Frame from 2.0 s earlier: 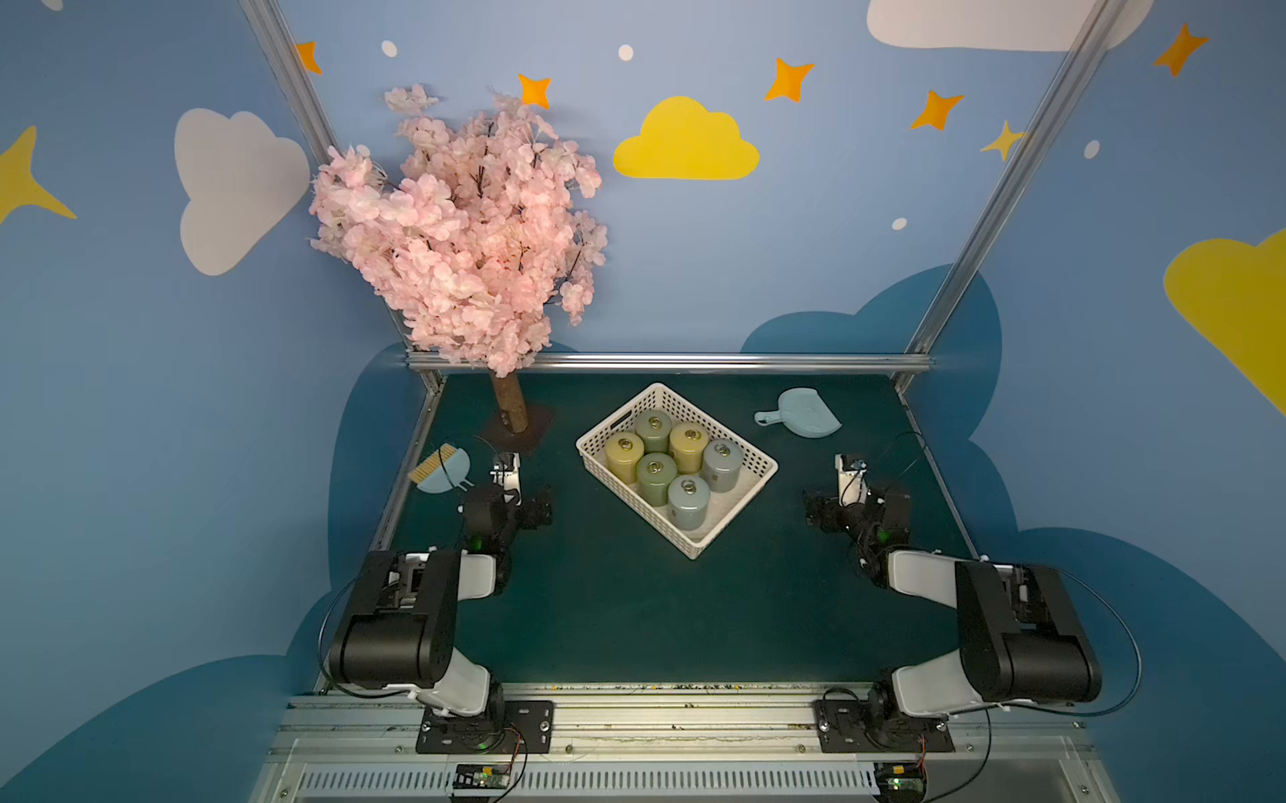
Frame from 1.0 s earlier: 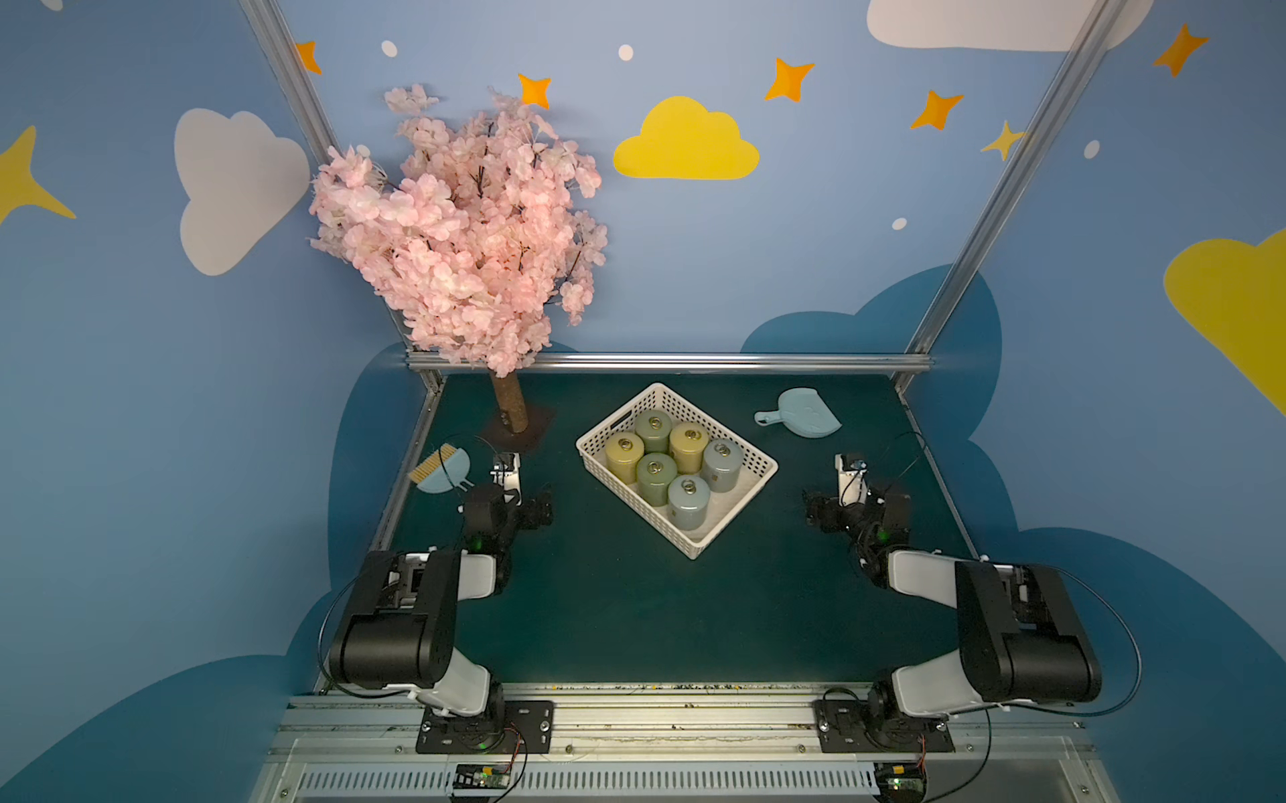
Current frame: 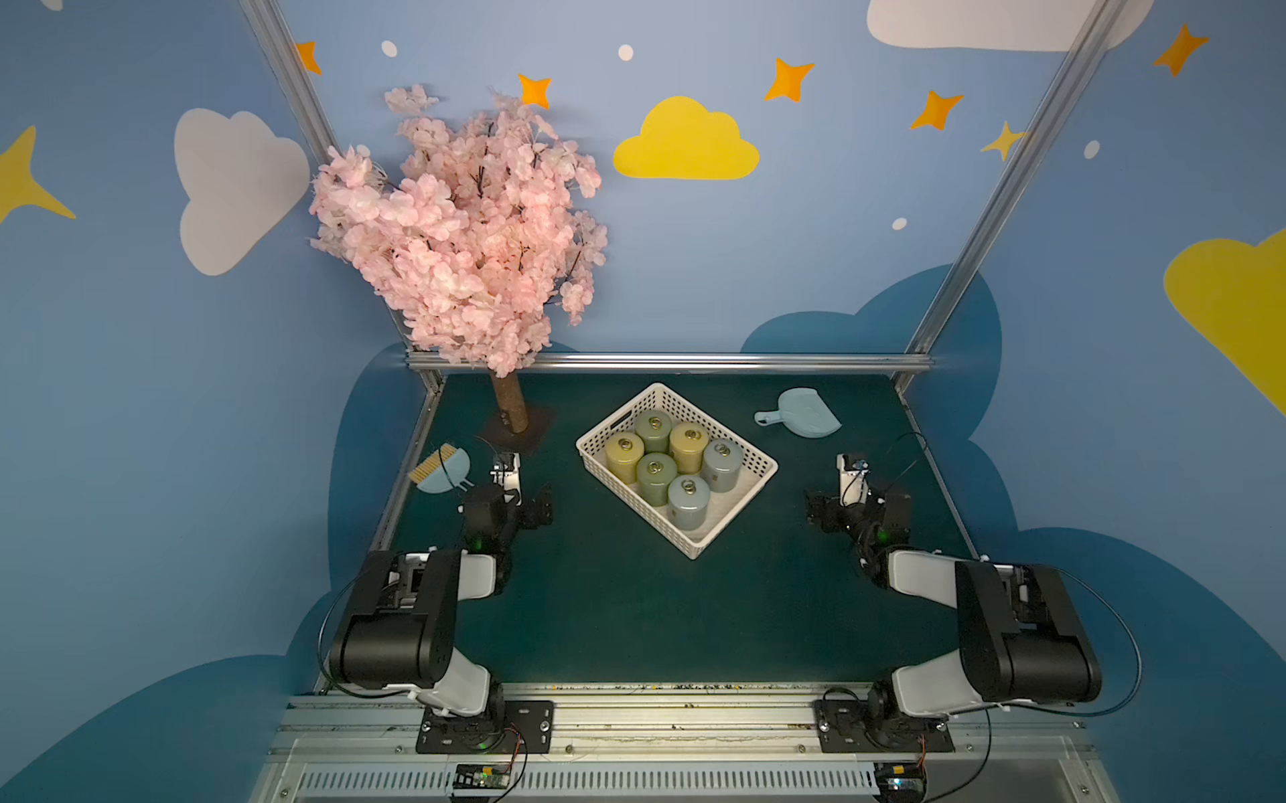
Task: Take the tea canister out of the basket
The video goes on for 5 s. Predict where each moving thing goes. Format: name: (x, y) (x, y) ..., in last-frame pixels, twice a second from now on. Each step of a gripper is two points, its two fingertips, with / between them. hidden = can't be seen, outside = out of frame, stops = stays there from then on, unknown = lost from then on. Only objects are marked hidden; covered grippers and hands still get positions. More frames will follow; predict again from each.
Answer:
light blue tea canister: (689, 502) (689, 502) (689, 502) (689, 502) (689, 502) (691, 502) (701, 502) (711, 502) (721, 501) (730, 500) (735, 496)
yellow tea canister: (625, 456) (625, 456) (625, 456) (625, 456) (625, 456) (626, 457) (631, 463) (637, 469) (643, 476) (649, 482) (651, 488)
green tea canister: (657, 478) (657, 478) (657, 478) (657, 478) (657, 478) (659, 478) (666, 481) (674, 485) (682, 487) (689, 490) (693, 492)
left gripper: (551, 498)/(551, 520) (533, 466)/(537, 488) (541, 468)/(547, 494) (560, 447)/(566, 469) (578, 428)/(586, 447) (602, 426)/(606, 438) (608, 439)/(611, 450) (614, 452)/(617, 463) (622, 466)/(624, 476) (632, 479)/(631, 489) (638, 493)/(635, 505)
right gripper: (808, 496)/(810, 520) (828, 474)/(826, 498) (806, 482)/(802, 510) (762, 486)/(757, 510) (740, 490)/(736, 510) (735, 497)/(733, 509) (743, 494)/(741, 506) (750, 491)/(748, 503) (759, 484)/(759, 496) (768, 473)/(770, 485) (767, 465)/(770, 478)

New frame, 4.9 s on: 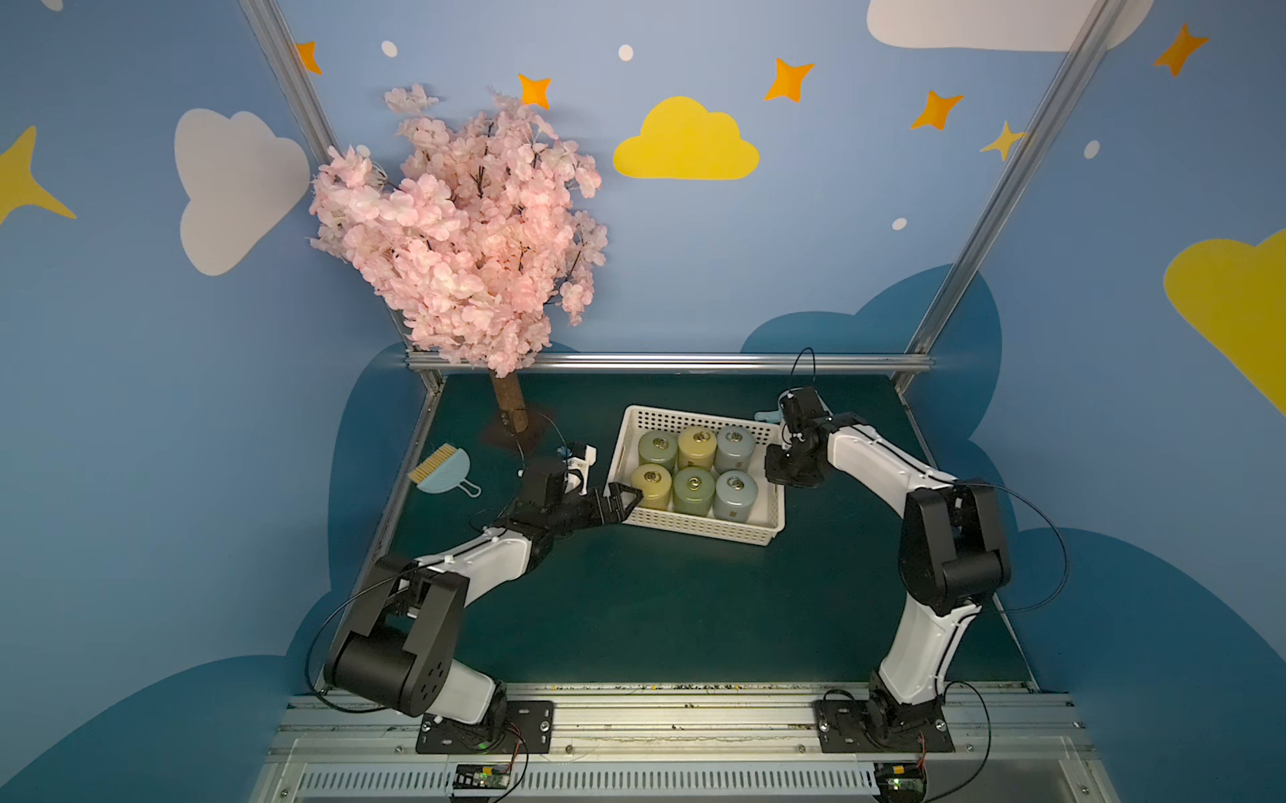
left gripper: (639, 492)/(637, 502) (632, 499)/(628, 515) (624, 505)/(618, 529) (617, 512)/(609, 542) (616, 517)/(607, 549) stops
right gripper: (768, 466)/(770, 478) (767, 460)/(770, 477) (766, 455)/(771, 476) (766, 450)/(772, 476) (747, 463)/(759, 489) (729, 477)/(746, 503) (722, 482)/(741, 507) stops

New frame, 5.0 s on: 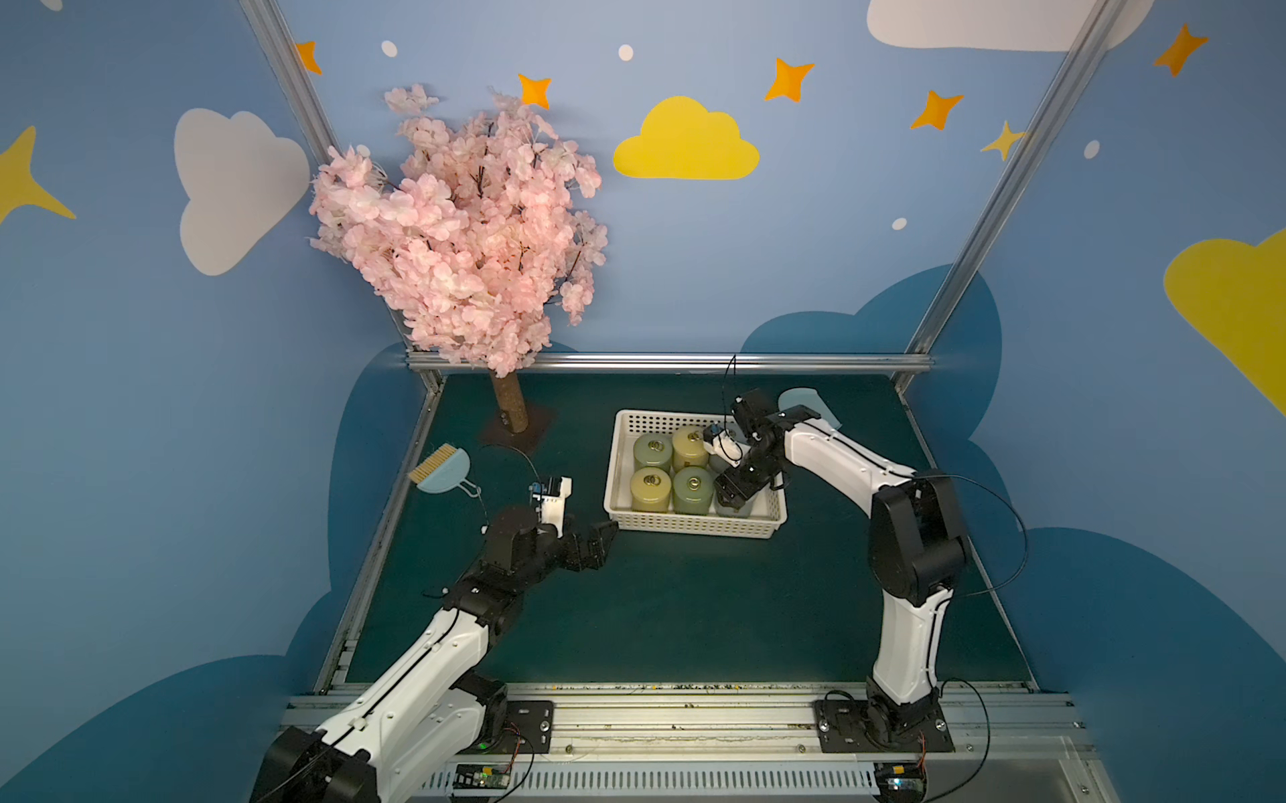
light blue tea canister: (733, 494) (737, 492) (741, 490) (741, 496) (728, 535) (715, 574) (707, 602) (704, 621) (701, 640) stops
right gripper: (717, 486)/(735, 508) (720, 483)/(740, 506) (723, 480)/(744, 505) (723, 486)/(745, 512) (710, 527)/(733, 555) (696, 568)/(720, 597) (688, 598)/(712, 628) (681, 620)/(707, 650) (675, 642)/(701, 673) (672, 647)/(698, 677) (665, 647)/(693, 682)

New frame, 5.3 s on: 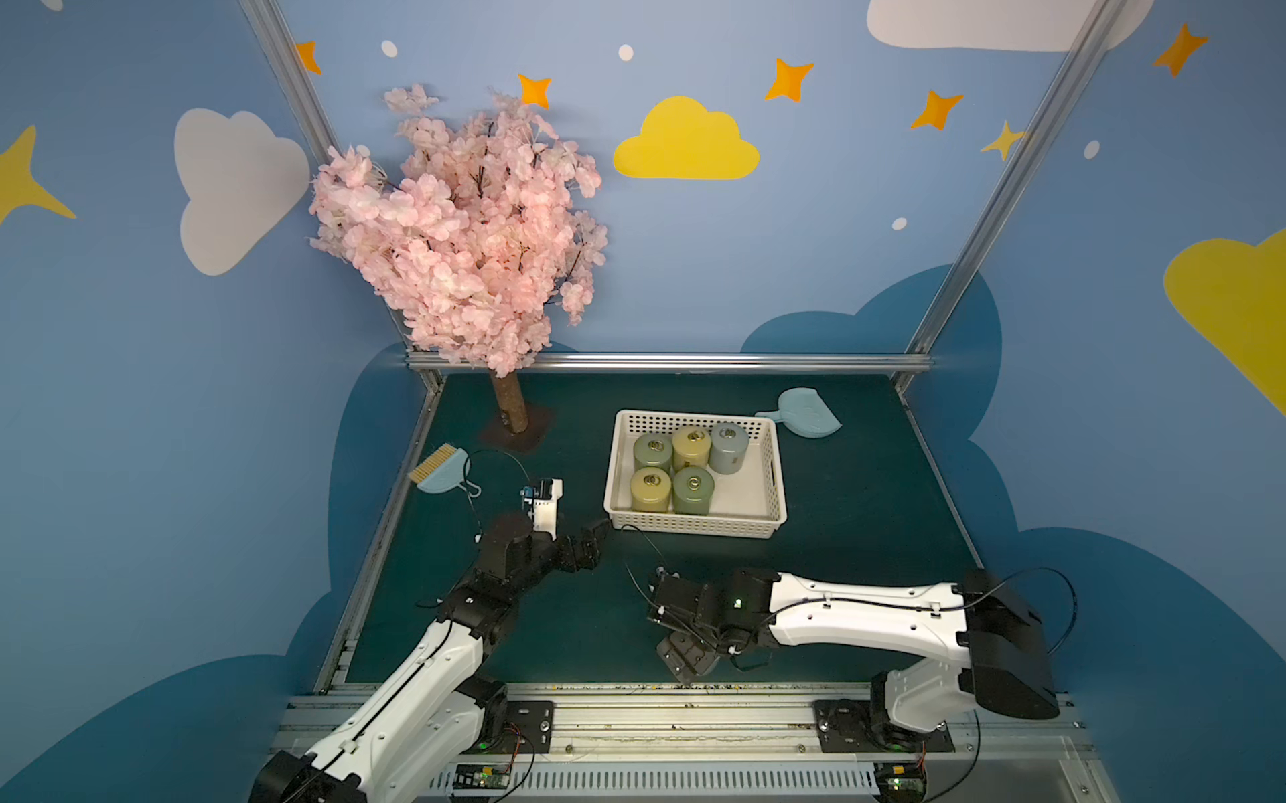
left gripper: (607, 522)/(599, 560) (613, 522)/(603, 558) (635, 506)/(623, 540) (657, 490)/(645, 524) (665, 485)/(651, 516) (672, 481)/(656, 509) (675, 481)/(656, 508) (675, 482)/(655, 508) (672, 481)/(652, 507) stops
right gripper: (659, 646)/(689, 685) (681, 606)/(705, 644) (739, 568)/(753, 606) stops

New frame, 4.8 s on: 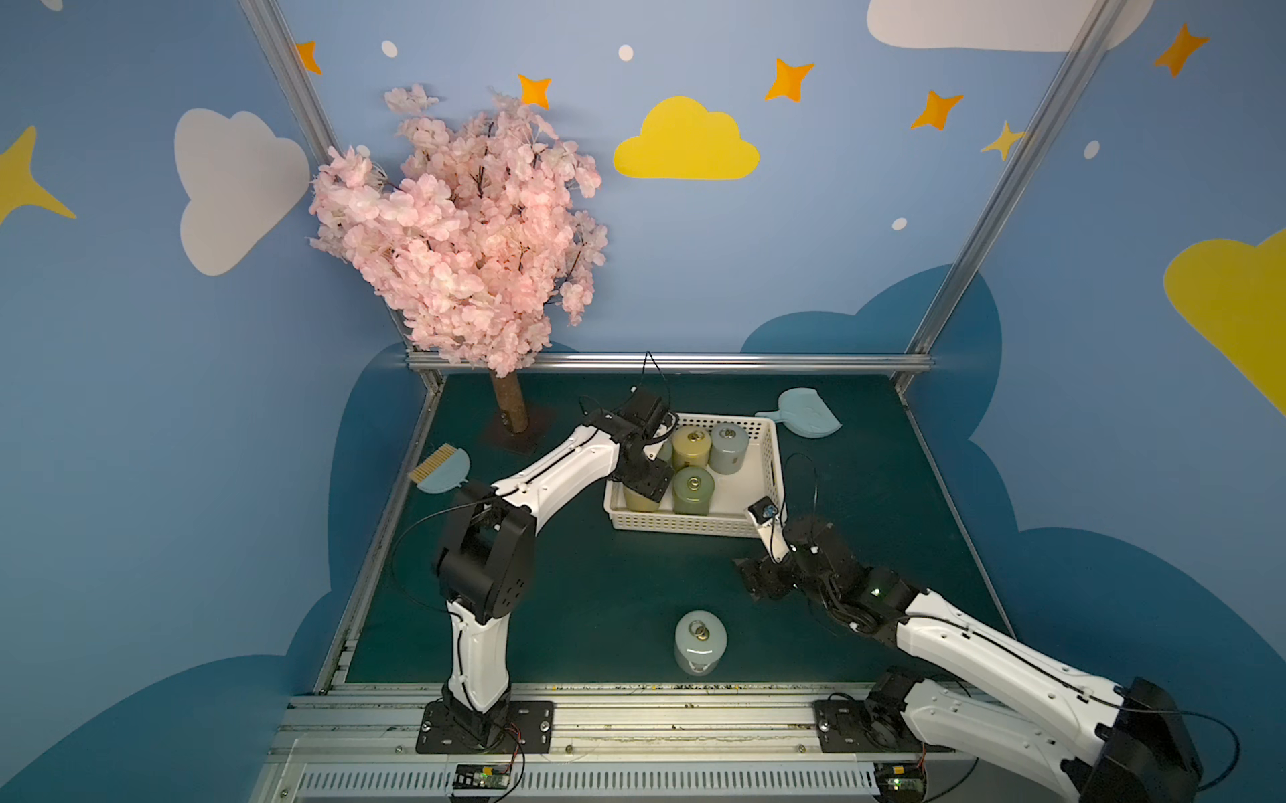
yellow tea canister: (643, 490) (645, 488) (647, 480) (645, 502) (643, 545) (642, 585) (639, 624) (639, 635) stops
left gripper: (667, 474)/(647, 502) (669, 472)/(649, 500) (673, 468)/(653, 498) (673, 494)/(653, 525) (673, 537)/(651, 571) (670, 578)/(646, 612) (665, 623)/(641, 657) (663, 639)/(639, 668) (663, 645)/(641, 673) stops

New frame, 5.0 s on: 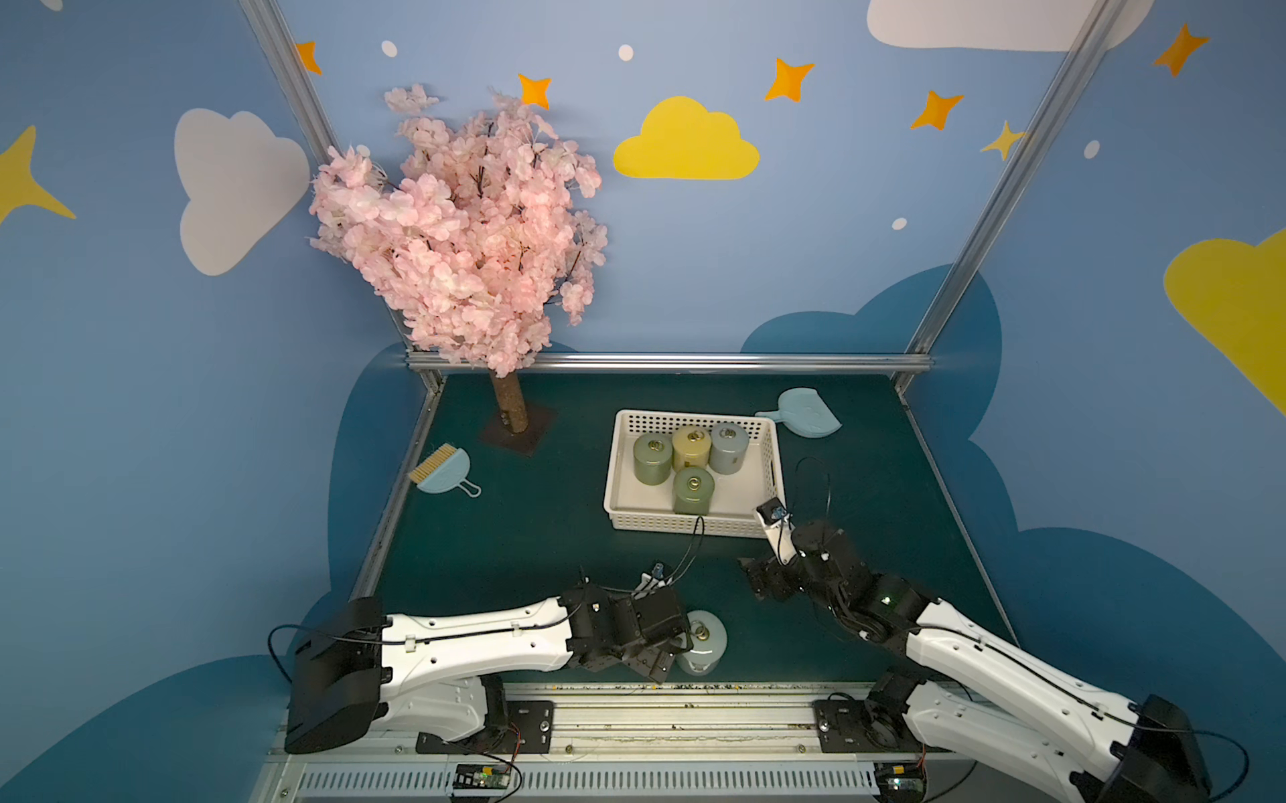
left gripper: (673, 644)/(645, 679) (670, 625)/(651, 660) (651, 578)/(641, 616) (628, 557)/(616, 599) (621, 558)/(608, 603) stops
right gripper: (742, 562)/(762, 598) (742, 555)/(760, 591) (729, 526)/(745, 562) (712, 499)/(724, 537) (687, 484)/(699, 518) (673, 471)/(681, 504) (665, 466)/(674, 497) (665, 469)/(675, 499) (668, 474)/(678, 502) stops

